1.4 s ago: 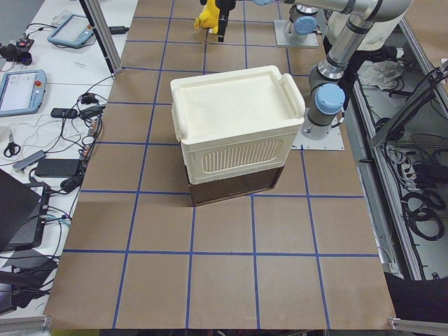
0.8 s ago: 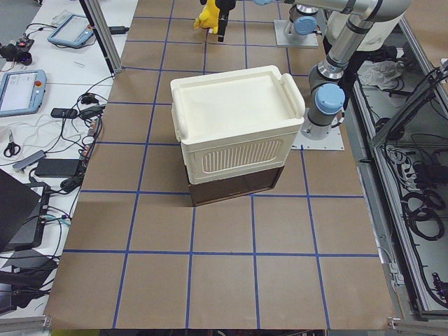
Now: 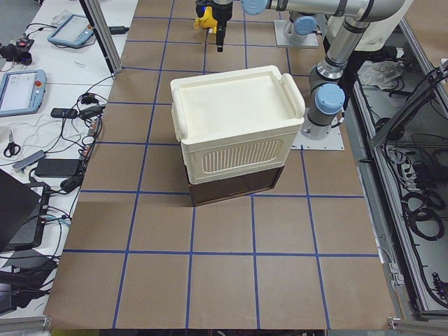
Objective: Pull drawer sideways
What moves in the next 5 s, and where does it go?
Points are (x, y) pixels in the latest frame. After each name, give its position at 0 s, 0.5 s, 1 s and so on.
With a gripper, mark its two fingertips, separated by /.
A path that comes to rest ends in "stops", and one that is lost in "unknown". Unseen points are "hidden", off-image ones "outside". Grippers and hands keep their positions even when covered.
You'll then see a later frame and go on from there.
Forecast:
robot's left gripper: (220, 52)/(222, 39) (221, 64)/(224, 55) (220, 82)/(226, 82) (222, 95)/(230, 99) (222, 106)/(229, 112) (219, 112)/(225, 120) (219, 120)/(224, 126) (220, 123)/(222, 126) (220, 122)/(222, 124) (219, 120)/(221, 122) (218, 117)/(220, 119)

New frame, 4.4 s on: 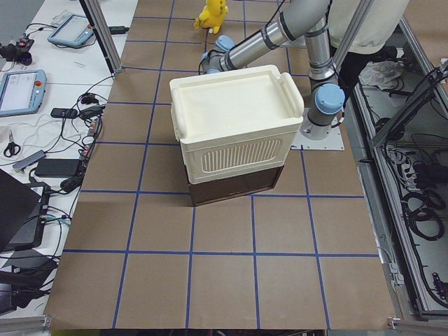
robot's left gripper: (219, 120)/(222, 122) (218, 117)/(220, 120) (217, 113)/(219, 116) (215, 108)/(217, 111) (215, 105)/(217, 108) (215, 102)/(217, 105) (213, 100)/(216, 103) (211, 94)/(216, 101) (214, 79)/(220, 85) (225, 53)/(228, 50) (227, 47)/(227, 34)

